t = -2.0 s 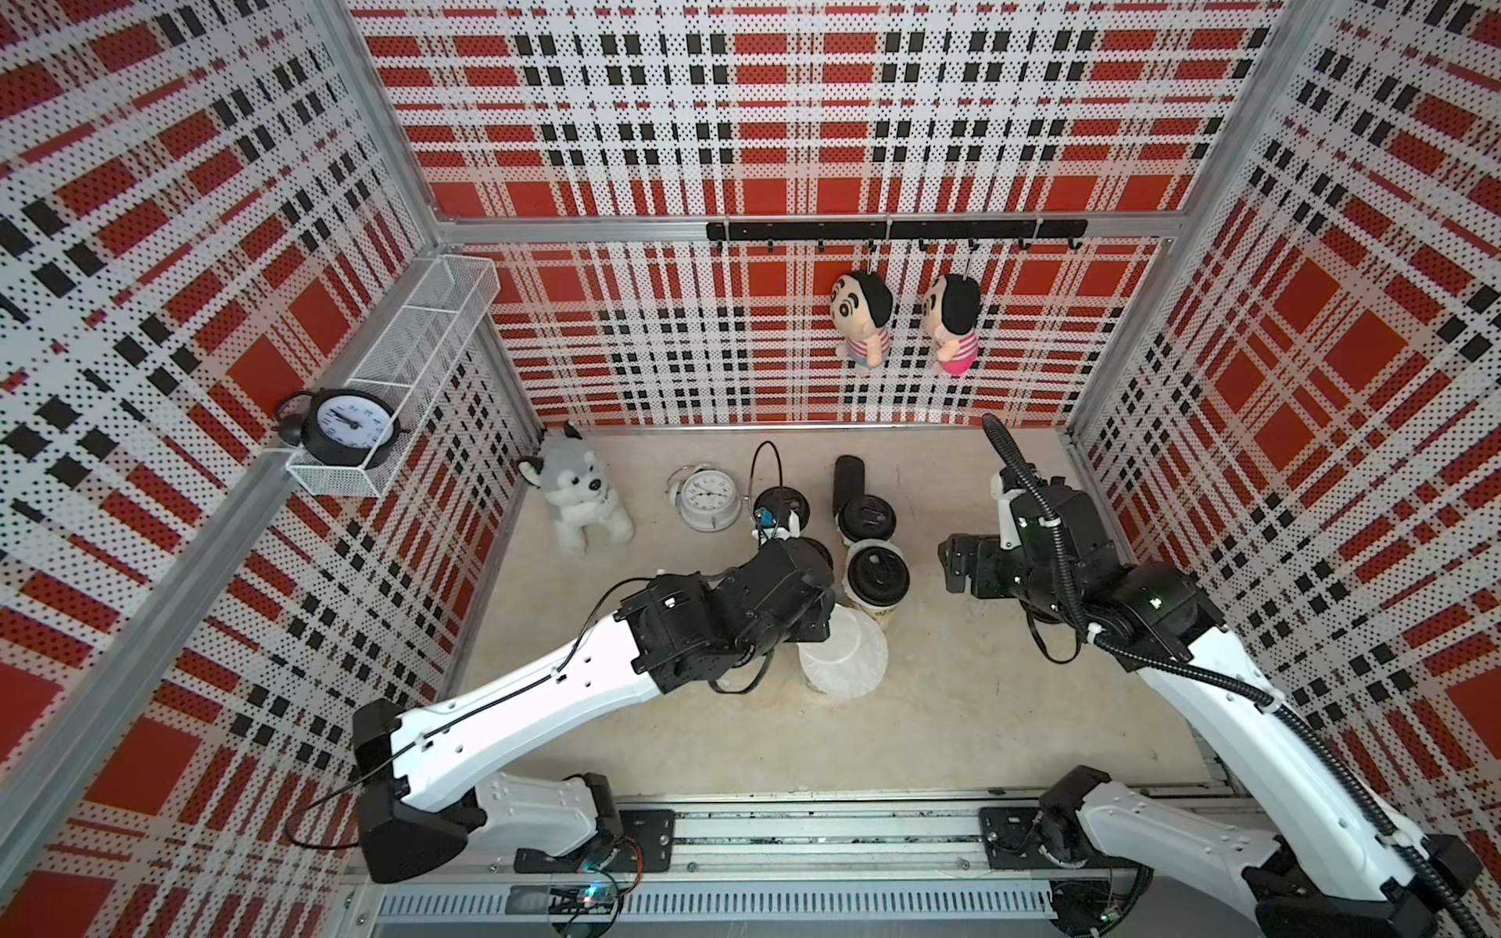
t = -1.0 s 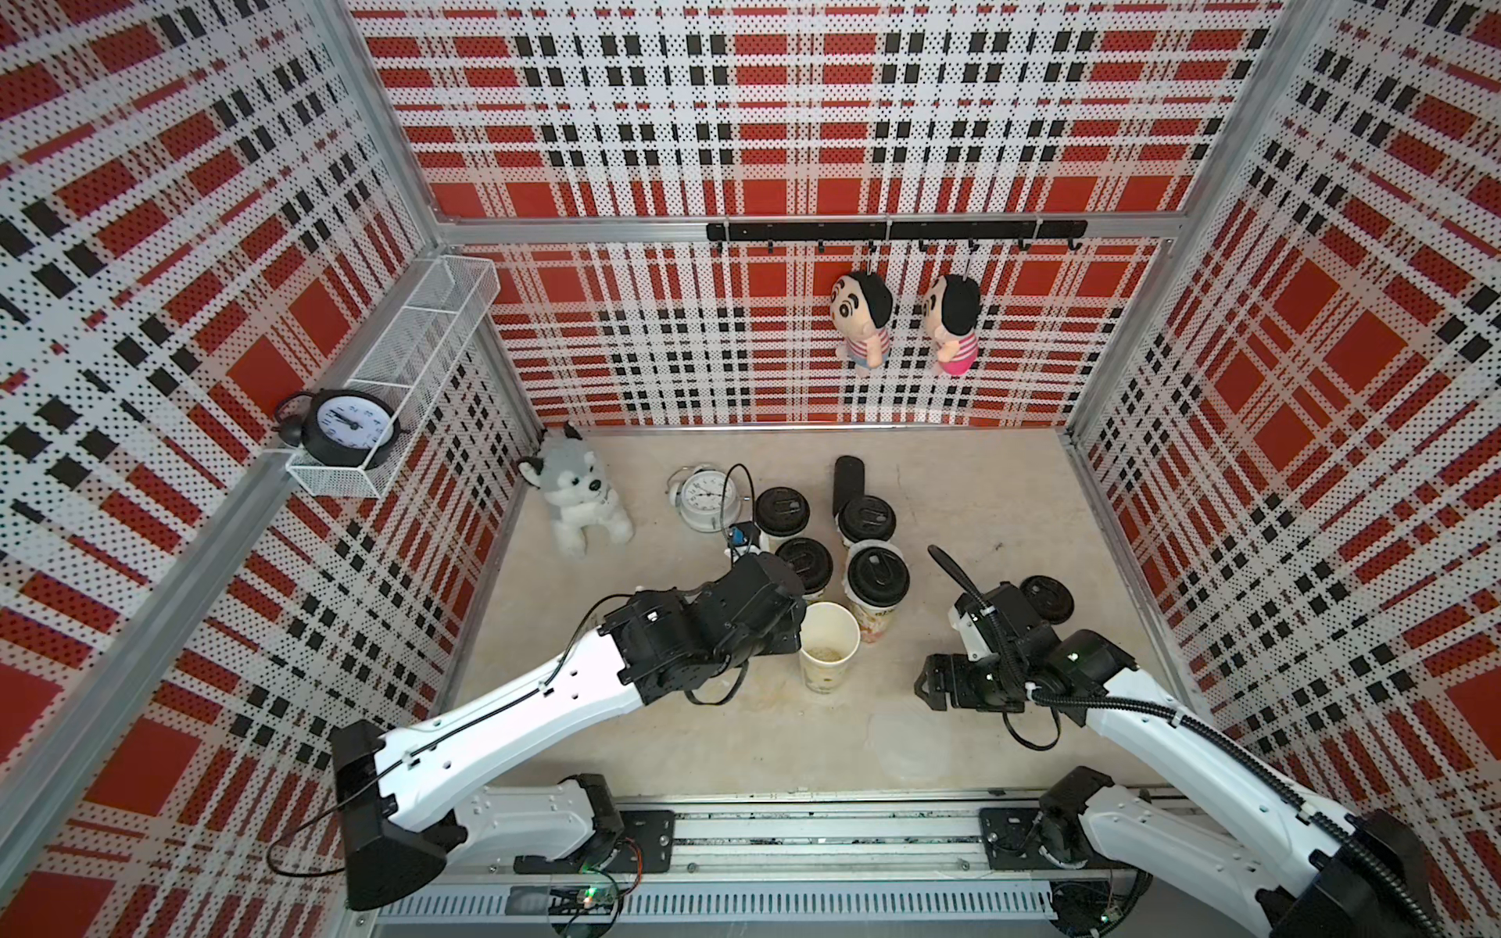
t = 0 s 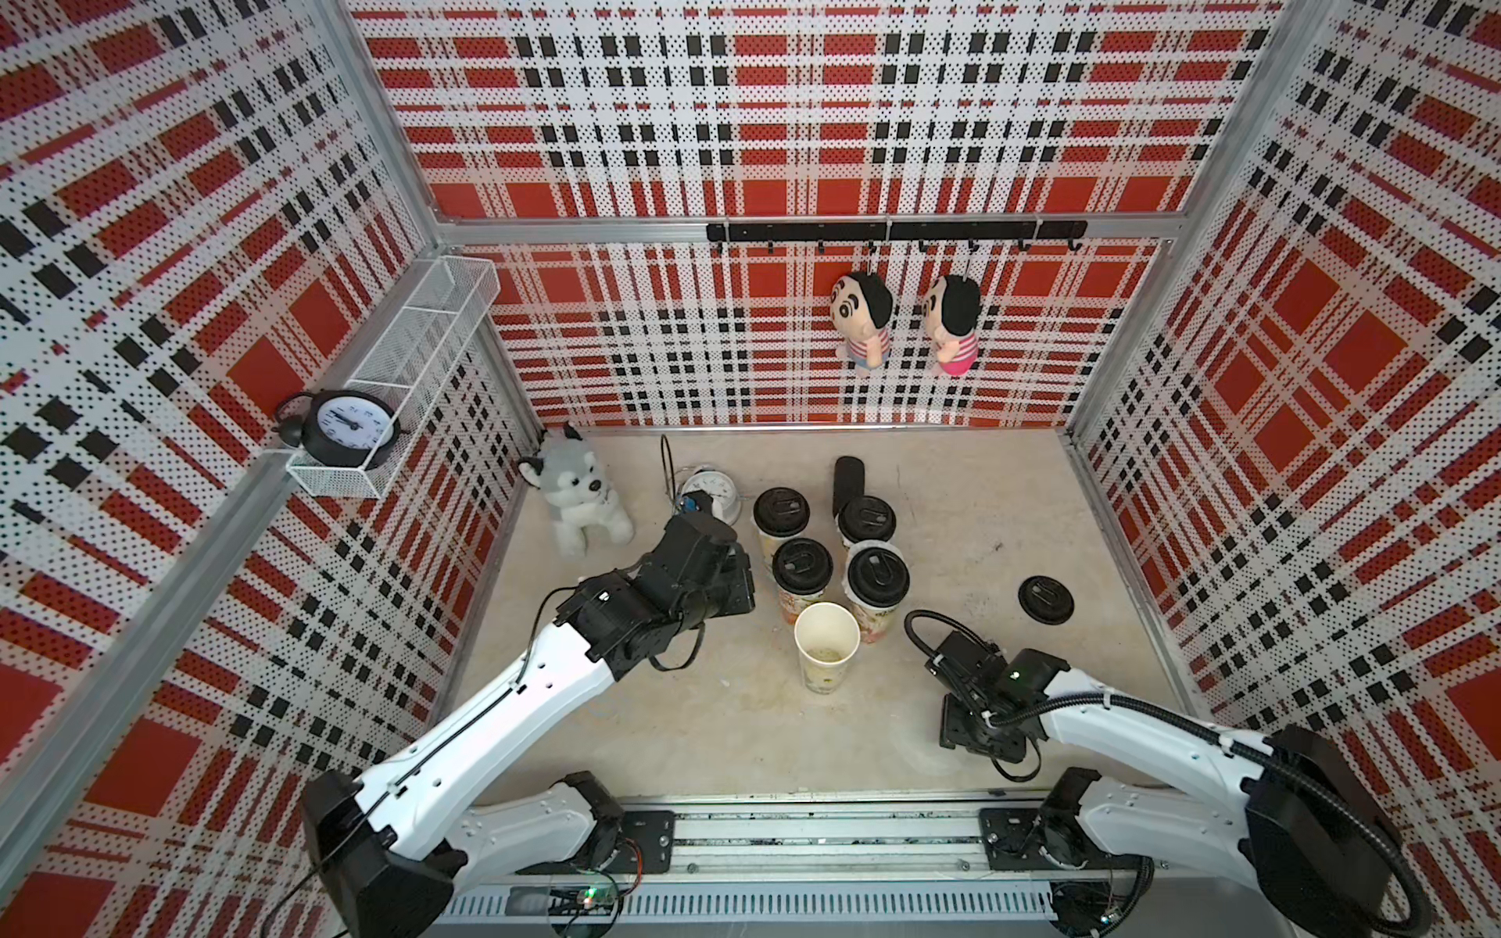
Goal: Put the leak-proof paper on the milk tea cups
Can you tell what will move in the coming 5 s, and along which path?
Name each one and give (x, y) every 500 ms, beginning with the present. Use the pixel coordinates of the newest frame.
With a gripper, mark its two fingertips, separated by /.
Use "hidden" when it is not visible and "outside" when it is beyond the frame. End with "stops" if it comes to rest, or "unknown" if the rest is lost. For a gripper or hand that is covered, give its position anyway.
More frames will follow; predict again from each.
round translucent leak-proof paper: (912, 739) (912, 739) (921, 725) (923, 683) (847, 617) (836, 622) (828, 627) (826, 630) (824, 633) stops
robot's left gripper: (743, 574)/(744, 574) (731, 576)/(732, 576) (722, 581)/(723, 581) (718, 582)/(719, 582) (713, 580)/(714, 580) (711, 581)/(712, 581) (710, 584)/(711, 584) (710, 584)/(711, 584) (709, 585)/(710, 585) stops
robot's right gripper: (948, 734)/(988, 744) (943, 733)/(965, 739) (953, 735)/(954, 735) (953, 678)/(954, 678) (872, 616)/(873, 616) (848, 619)/(848, 619) (848, 627)/(849, 627) (846, 629)/(850, 628) (841, 628)/(858, 627) stops

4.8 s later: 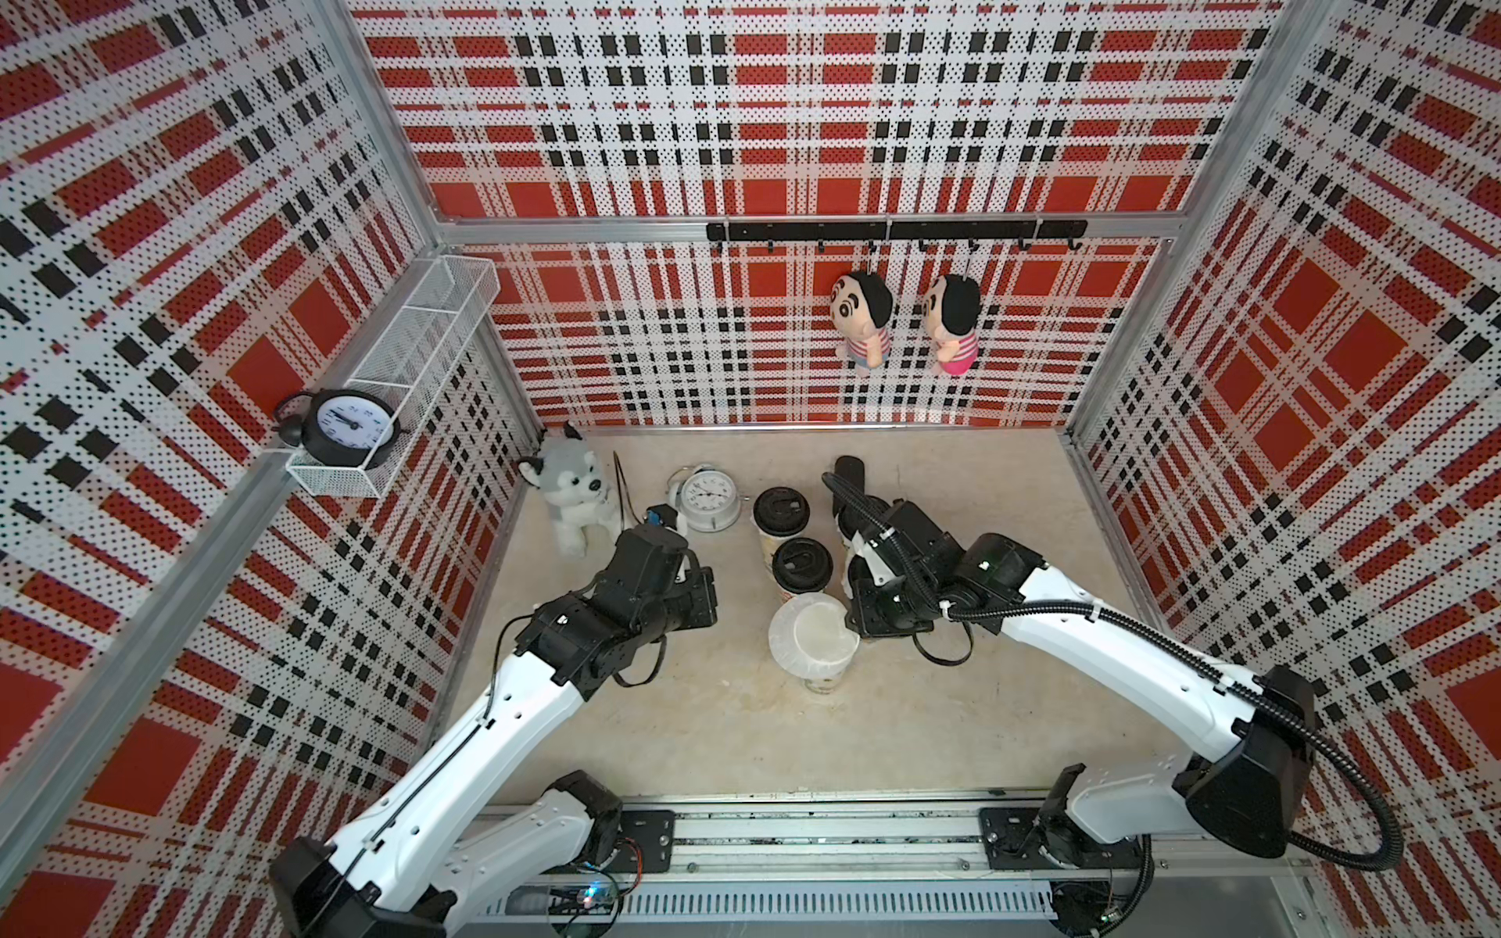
black cup lid: hidden hidden hidden hidden hidden (1046, 598) (1046, 598) (1046, 598) (1046, 598) (1046, 598) (1038, 567)
robot's left gripper: (707, 586)/(708, 586) (742, 637)/(743, 637) (766, 655)/(767, 655) (778, 644)/(780, 644) (783, 642)/(784, 642) (762, 623)/(768, 623) (694, 573)/(708, 570) stops
robot's right gripper: (845, 624)/(855, 623) (858, 607)/(881, 607) (886, 603)/(911, 604) (888, 606)/(914, 607) (888, 606)/(920, 607) (986, 560)/(1038, 582) (1021, 588)/(1073, 611) (1033, 582)/(1082, 604) (1029, 584)/(1072, 604) (1029, 585)/(1068, 602) (1030, 568)/(1067, 586)

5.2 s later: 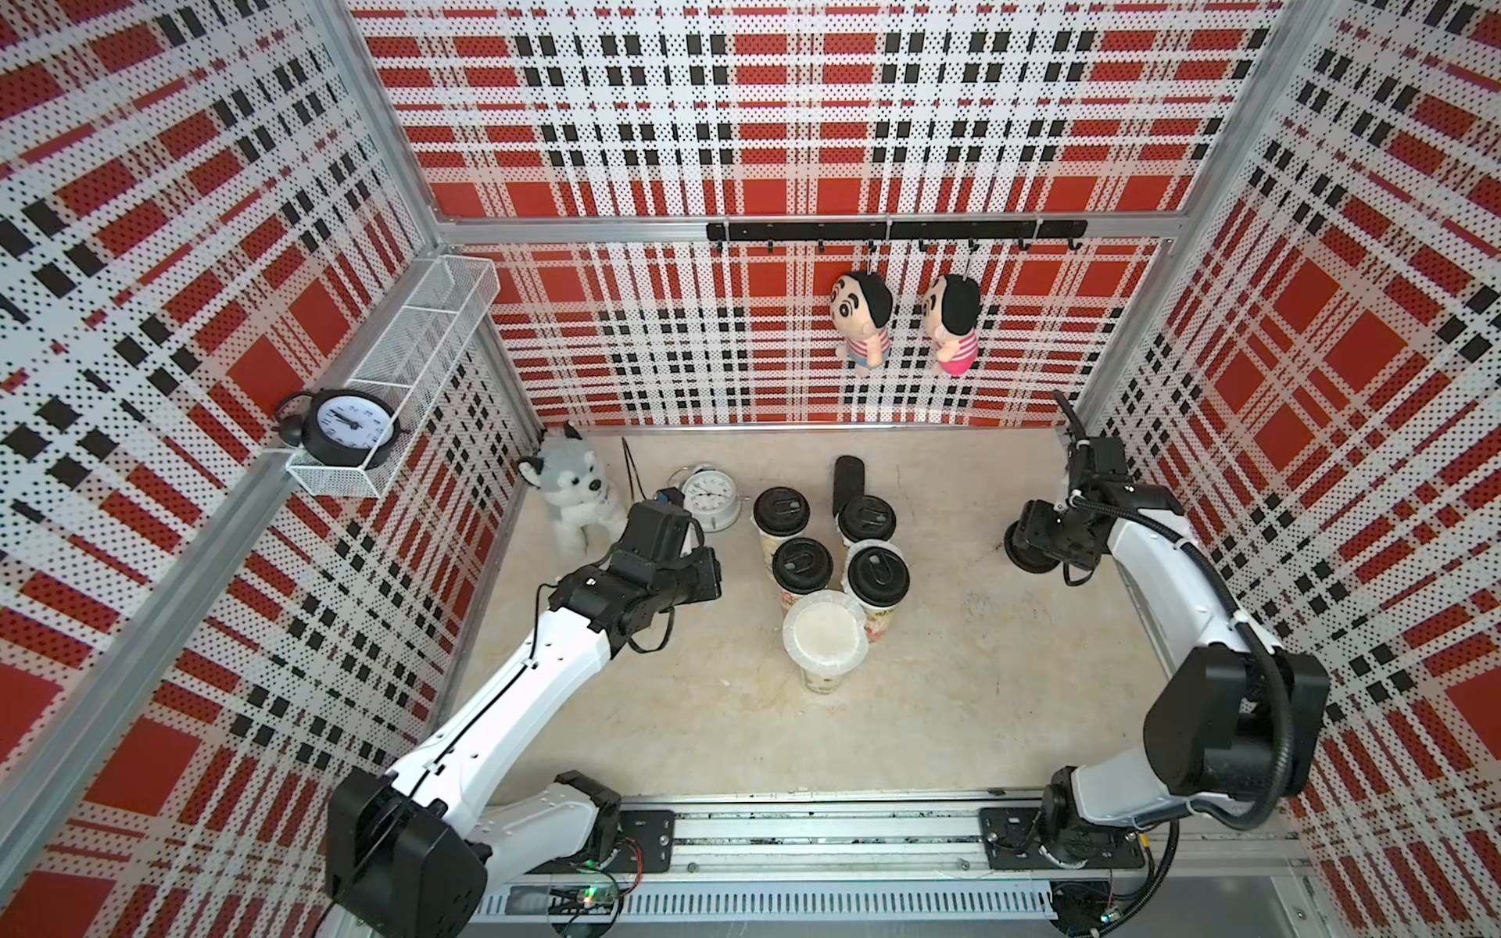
black cup lid: (1032, 546) (929, 530) (835, 603) (830, 621) stops
robot's left gripper: (704, 569)/(718, 567) (696, 566)/(710, 564) (693, 566)/(708, 564) (692, 567)/(708, 564) (690, 571)/(706, 568) (690, 571)/(706, 568) (689, 571)/(705, 568) (688, 573)/(704, 571) (689, 574)/(704, 571) (735, 577)/(754, 578) (792, 604)/(813, 611)
robot's right gripper: (1017, 535)/(1057, 550) (917, 528)/(962, 525) (821, 606)/(861, 586) (815, 626)/(853, 604) (808, 633)/(846, 611) (805, 638)/(844, 615) (809, 638)/(848, 614) (805, 638)/(850, 612) (802, 637)/(850, 609) (815, 605)/(872, 584) (891, 615)/(949, 611)

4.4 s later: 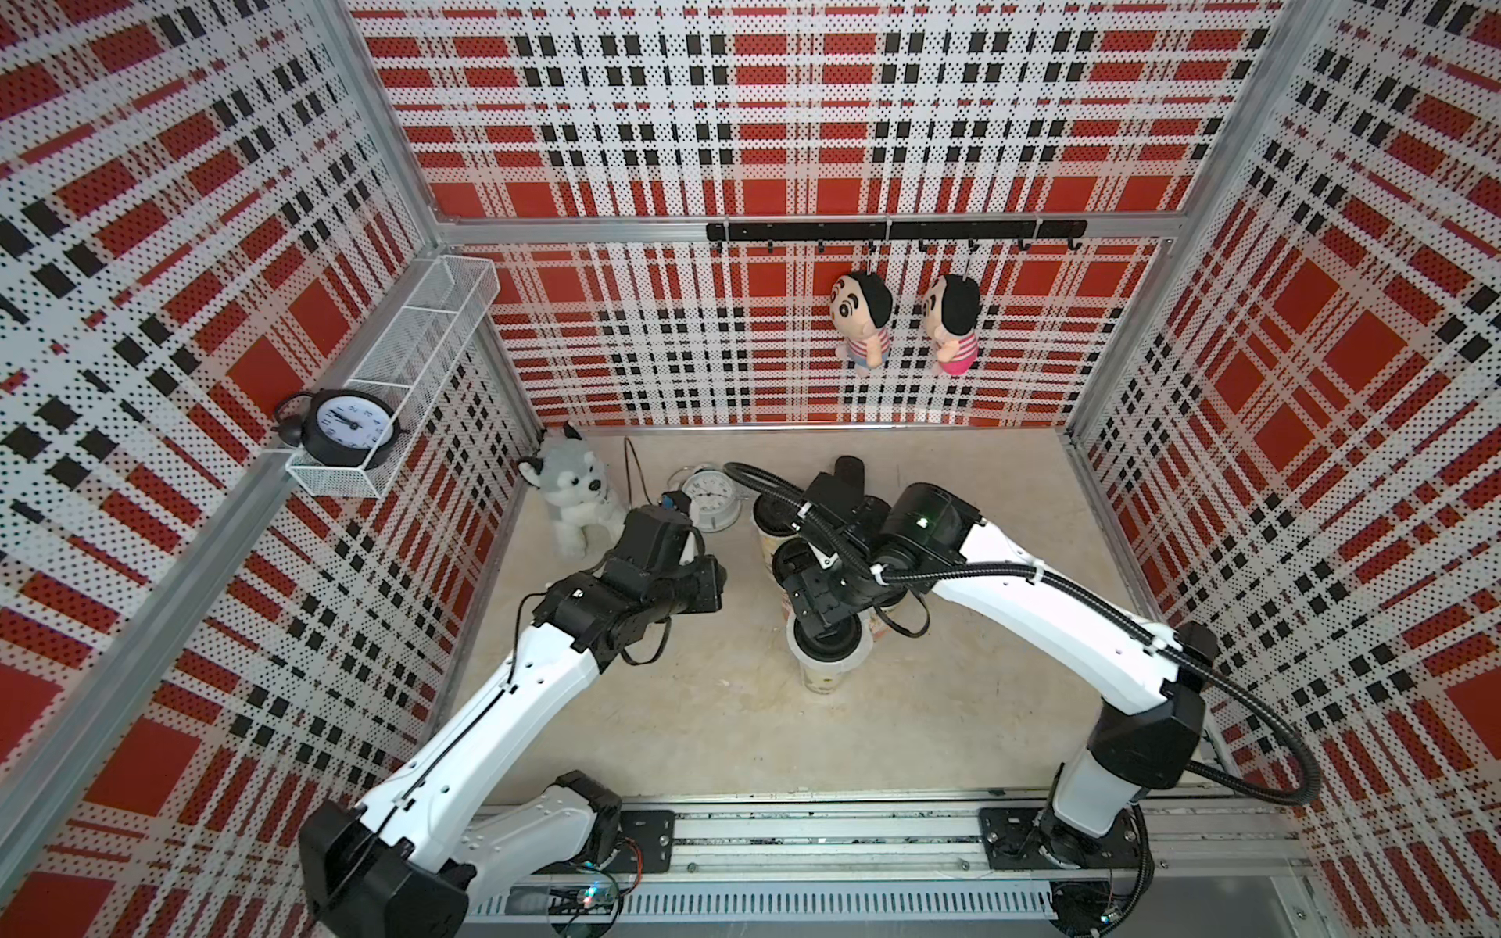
robot's left gripper: (708, 577)/(727, 576) (786, 601)/(808, 607) (799, 609)/(821, 616) (800, 610)/(823, 617) stops
robot's right gripper: (798, 612)/(854, 587) (890, 610)/(948, 605) (890, 618)/(948, 615) (889, 620)/(947, 617) (880, 622)/(936, 619) (862, 629)/(911, 625) (856, 633)/(903, 631) (854, 639)/(901, 640) (851, 639)/(897, 643) (854, 635)/(903, 637) (858, 626)/(909, 622)

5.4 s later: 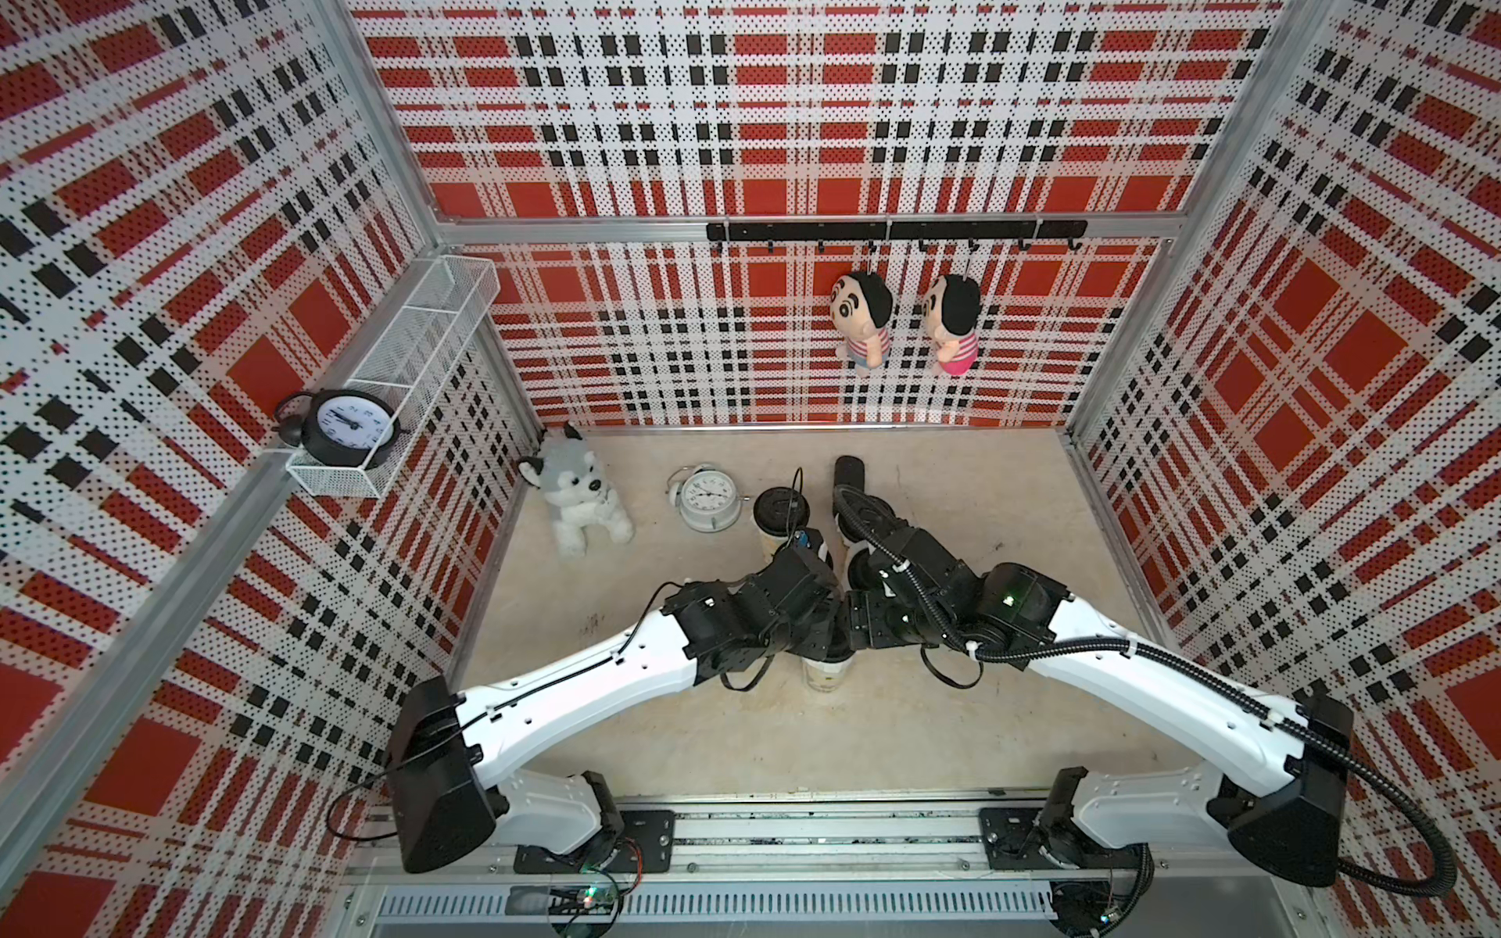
robot's left gripper: (806, 620)/(828, 626) (805, 618)/(828, 625) (796, 614)/(827, 623) (777, 617)/(783, 617) (795, 624)/(800, 625) (799, 633)/(804, 634) (796, 638)/(801, 638) (794, 638)/(799, 638) (776, 606)/(786, 606) (741, 579)/(760, 578) (554, 535)/(615, 506)
robot's right gripper: (839, 619)/(887, 615) (832, 625)/(876, 623) (832, 621)/(874, 622) (832, 621)/(875, 623) (831, 622)/(874, 624) (830, 624)/(873, 625) (826, 627)/(867, 630) (824, 628)/(865, 631) (827, 626)/(869, 628) (826, 601)/(871, 598) (984, 513)/(1051, 523)

